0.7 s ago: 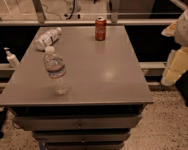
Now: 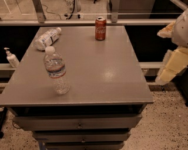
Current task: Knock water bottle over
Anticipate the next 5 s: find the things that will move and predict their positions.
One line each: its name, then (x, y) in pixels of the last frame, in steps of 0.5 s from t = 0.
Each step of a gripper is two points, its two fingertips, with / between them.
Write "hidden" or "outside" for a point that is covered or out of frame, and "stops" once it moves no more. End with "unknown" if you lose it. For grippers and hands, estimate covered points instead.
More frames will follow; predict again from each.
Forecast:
clear water bottle with red-edged label: (57, 71) (57, 71) (57, 71) (57, 71) (57, 71) (57, 70) (58, 68) (58, 65) (70, 60) (87, 57) (95, 64)
robot gripper with yellow fingers: (158, 34)/(157, 82) (140, 40)/(134, 81) (117, 43)/(107, 84) (93, 47)/(80, 89) (72, 53)/(57, 95) (59, 57)/(44, 96) (62, 58)/(51, 87) (65, 60)/(58, 77) (77, 55)/(72, 68) (91, 51)/(89, 64) (98, 56)/(100, 70)

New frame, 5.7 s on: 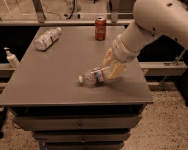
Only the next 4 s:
clear water bottle with red-edged label: (103, 74) (103, 75) (101, 74) (100, 72) (99, 67) (99, 65) (99, 67) (99, 69) (99, 69)
robot gripper with yellow fingers: (104, 63)/(108, 78) (103, 64)/(108, 79) (101, 63)/(107, 78) (99, 58)/(108, 81) (97, 50)/(113, 90) (101, 52)/(116, 92) (103, 54)/(117, 95) (114, 52)/(122, 91) (133, 45)/(134, 81)

